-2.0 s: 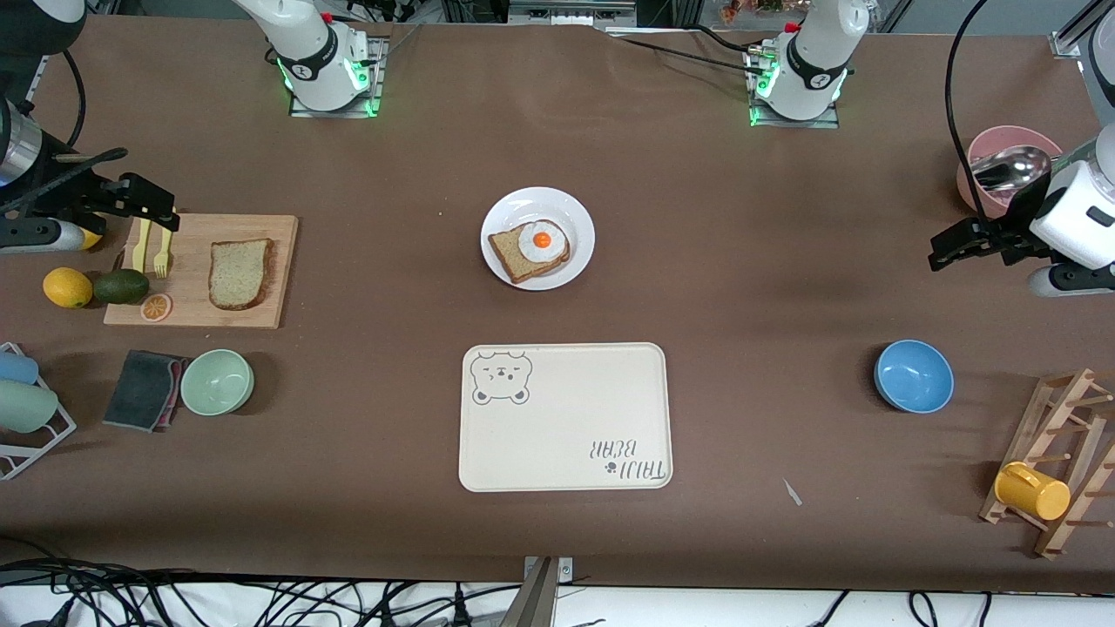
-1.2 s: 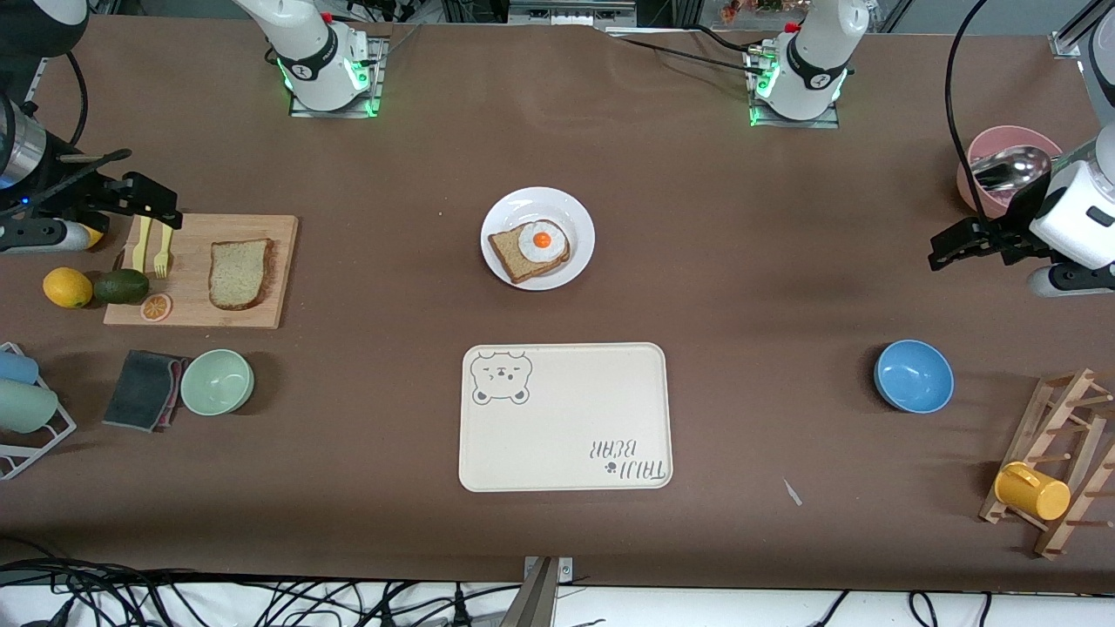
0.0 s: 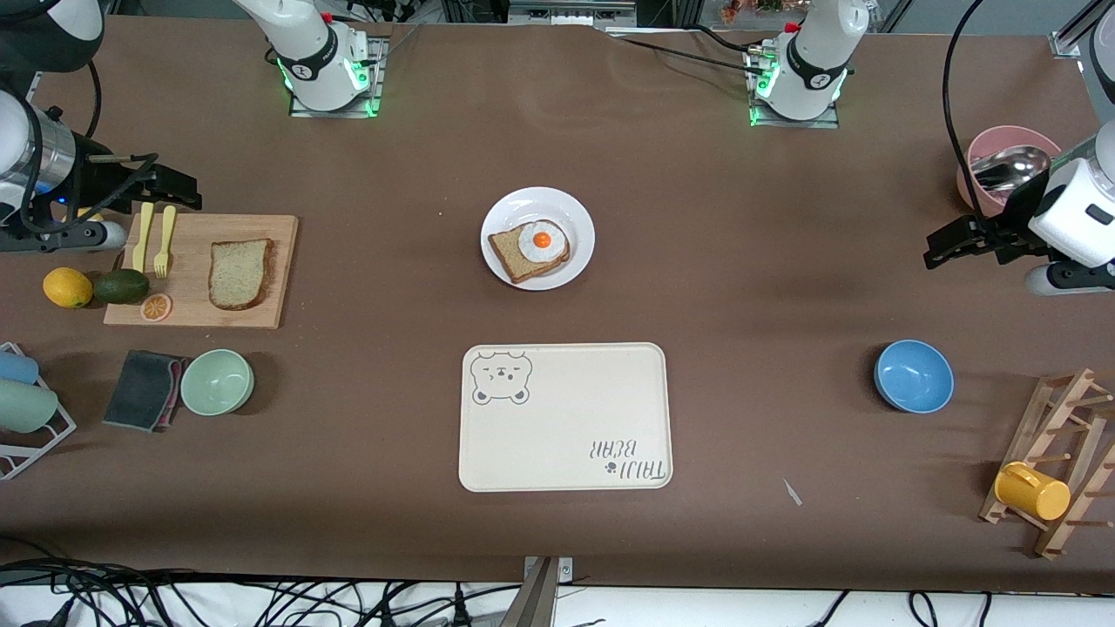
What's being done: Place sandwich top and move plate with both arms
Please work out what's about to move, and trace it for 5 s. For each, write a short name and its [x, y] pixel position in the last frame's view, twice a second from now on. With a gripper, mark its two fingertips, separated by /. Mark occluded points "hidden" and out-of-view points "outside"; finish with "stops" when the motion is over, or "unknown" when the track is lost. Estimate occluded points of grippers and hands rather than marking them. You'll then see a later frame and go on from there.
robot's left gripper: [929, 261]/[995, 258] [923, 260]/[989, 257] [918, 252]/[985, 250] [918, 244]/[985, 240] [908, 242]/[976, 239] [906, 241]/[974, 239] [905, 241]/[973, 238] [902, 238]/[969, 234] stops
robot's right gripper: [132, 207]/[196, 203] [128, 236]/[192, 233] [127, 246]/[192, 244] [128, 244]/[193, 242] [142, 240]/[204, 238] [180, 254]/[232, 252] [229, 267]/[273, 264] [234, 275]/[271, 273] [235, 276]/[269, 275] [252, 276]/[260, 275] [254, 276]/[258, 276]

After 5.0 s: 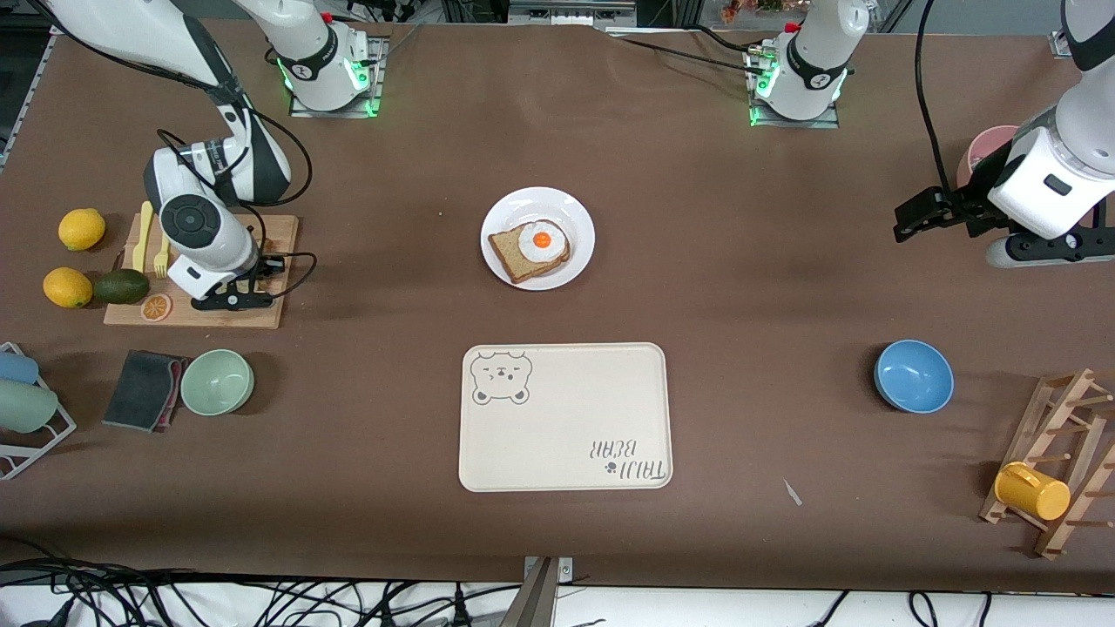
plain bread slice: [240, 273] [235, 279] hidden hidden hidden hidden hidden [526, 220] hidden [526, 219] [526, 219]
robot's left gripper: [898, 234]/[966, 230] [900, 234]/[967, 230] [906, 234]/[974, 229] [907, 234]/[975, 229] [909, 234]/[977, 229] [913, 235]/[981, 229] [915, 235]/[982, 229] [916, 235]/[984, 229] [918, 238]/[985, 231] [887, 294]/[948, 288] [824, 320]/[872, 314]
robot's right gripper: [254, 276]/[257, 276] [244, 283]/[247, 283] [239, 288]/[242, 288] [329, 273]/[332, 273] [451, 244]/[454, 244] [536, 221]/[538, 222] [541, 225]/[544, 227] [527, 228]/[559, 246] [452, 245]/[504, 262] [303, 273]/[365, 276] [192, 277]/[254, 274]

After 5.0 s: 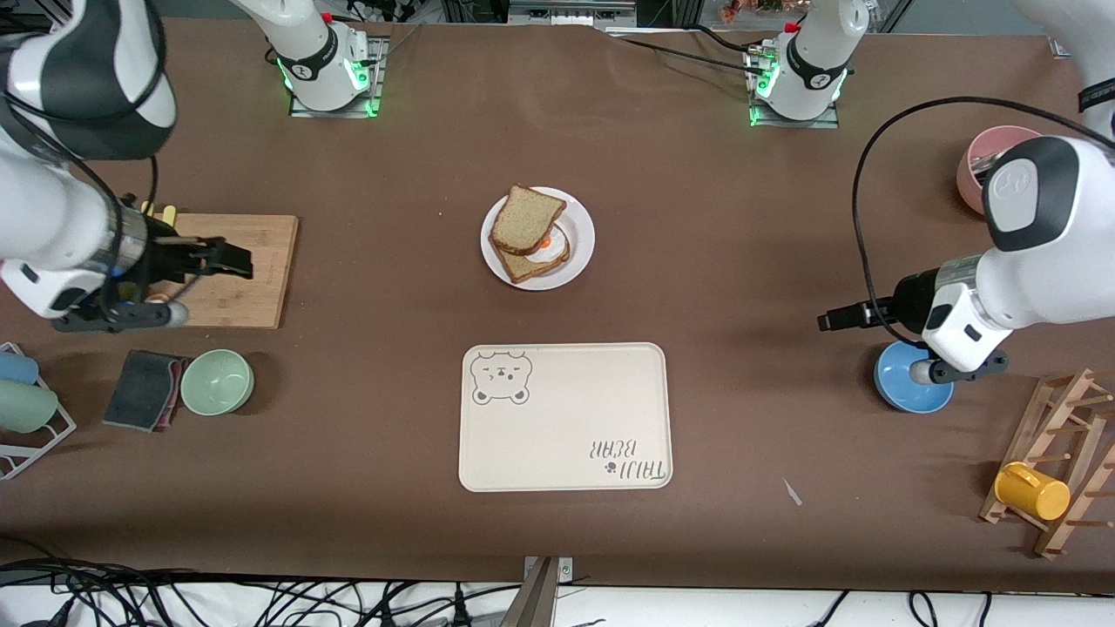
robot's left gripper: [819, 323]/[865, 316] [746, 328]/[784, 321] [694, 309]/[725, 306] [639, 284]/[670, 282] [615, 262]/[640, 263] [590, 243]/[615, 246] [577, 236]/[601, 240] [569, 235]/[592, 239] [571, 239]/[585, 242] stops
robot's right gripper: [186, 275]/[248, 271] [128, 244]/[191, 237] [85, 231]/[152, 225] [90, 221]/[157, 215] [88, 219]/[155, 214] [91, 219]/[158, 214] [90, 219]/[157, 213] [85, 219]/[152, 214] stops

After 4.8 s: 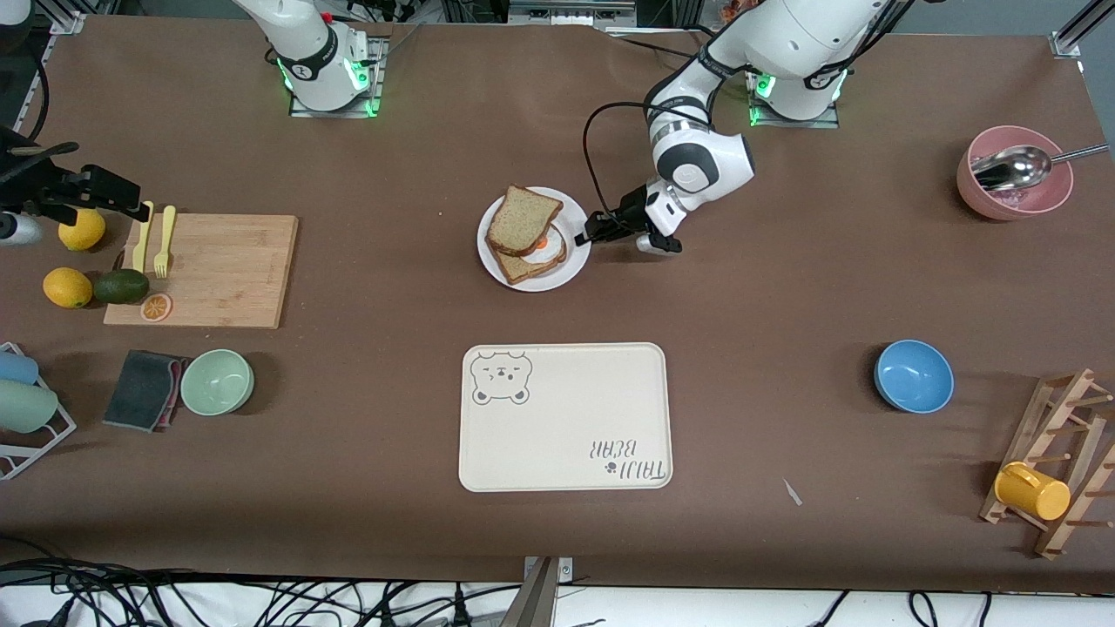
plain bread slice: [521, 221] [519, 230] [521, 246] [519, 267] [518, 293] [527, 338] [542, 395] [545, 410] [548, 419] stops
white round plate: [533, 239] [532, 243] [535, 256] [535, 277] [534, 304] [542, 348] [558, 402] [562, 417] [565, 427] [568, 431] [570, 435]
bread slice with fried egg: [526, 251] [525, 257] [528, 272] [528, 295] [527, 321] [535, 367] [552, 423] [557, 436] [560, 446] stops
robot's left gripper: [576, 243]/[580, 244] [575, 245]/[577, 245] [579, 257]/[580, 257] [580, 274]/[582, 274] [583, 298]/[584, 298] [592, 340]/[593, 341] [606, 389]/[607, 389] [610, 408]/[611, 408] [609, 411]/[610, 411] [611, 417]/[614, 417] [614, 420]/[622, 419]

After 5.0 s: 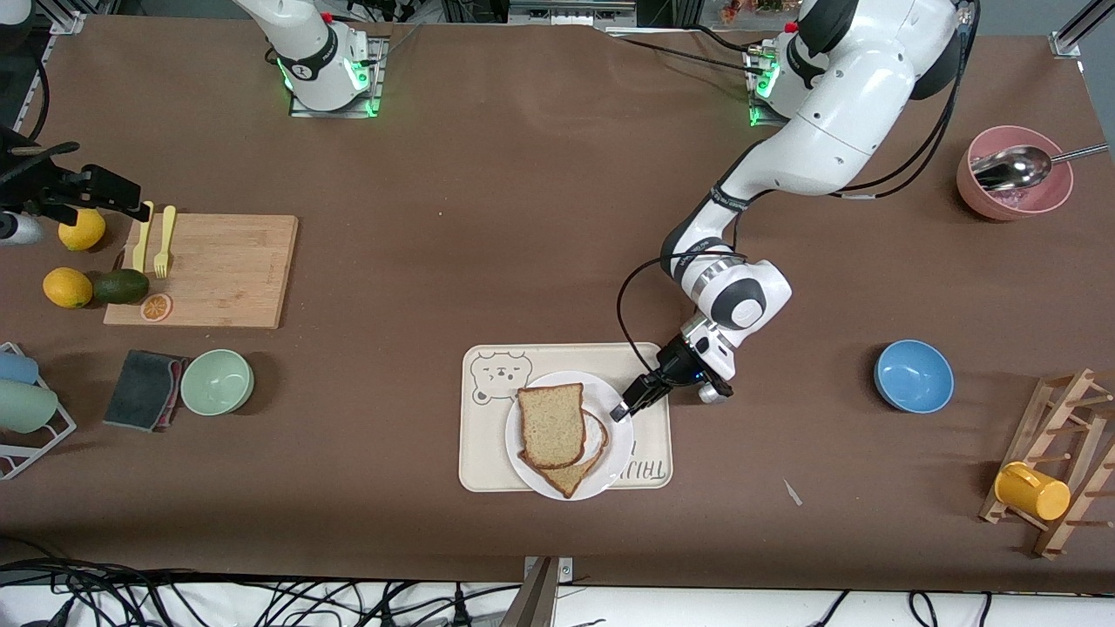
robot's left gripper: [613, 419]/[620, 419] [622, 421]/[635, 420] [636, 410]/[651, 406] [659, 416]/[677, 408] [703, 405]/[730, 394] [773, 373]/[813, 365] [854, 336]/[908, 326] [909, 296]/[970, 287] [933, 288]/[996, 281] [945, 280]/[1011, 274] [937, 273]/[1005, 268]

